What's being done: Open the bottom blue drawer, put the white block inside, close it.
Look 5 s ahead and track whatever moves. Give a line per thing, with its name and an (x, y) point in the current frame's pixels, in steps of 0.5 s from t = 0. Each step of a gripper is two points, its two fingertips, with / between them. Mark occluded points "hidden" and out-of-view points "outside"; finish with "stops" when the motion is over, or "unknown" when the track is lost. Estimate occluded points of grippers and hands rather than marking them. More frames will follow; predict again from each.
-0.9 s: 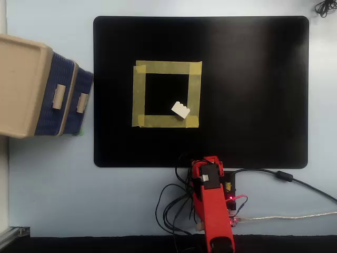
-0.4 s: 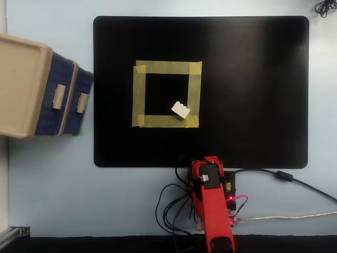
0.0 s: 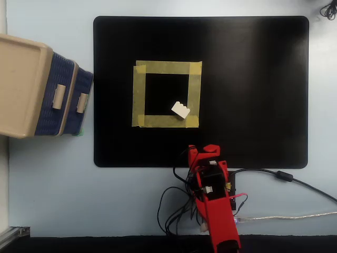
white block: (181, 110) (181, 110) (181, 110) (181, 110) (181, 110) (181, 110) (181, 110) (181, 110) hidden hidden (133, 97)
bottom blue drawer: (57, 97) (57, 97) (57, 97) (68, 100) (84, 104) (96, 108) stops
red robot gripper: (194, 150)/(204, 148) (109, 128)/(112, 131) (79, 103)/(83, 106) (90, 104)/(94, 107) (114, 106)/(117, 109) (152, 115)/(157, 115) (184, 119)/(190, 112) (173, 115)/(181, 109) (174, 112)/(183, 106) (179, 108)/(188, 103) (151, 103)/(167, 99)

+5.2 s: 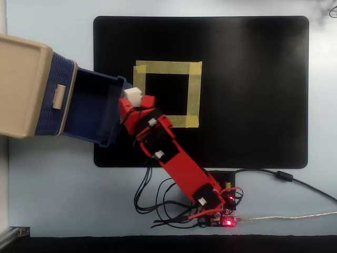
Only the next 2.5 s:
white block: (133, 97) (111, 104) (97, 104) (87, 102) hidden hidden
bottom blue drawer: (96, 108) (96, 108) (85, 105) (70, 101) (56, 96) (56, 96)
red robot gripper: (122, 100)/(143, 98) (90, 101)/(109, 100) (90, 103)/(103, 102) (96, 104)/(103, 103) (115, 109)/(121, 109) (204, 136)/(211, 134)

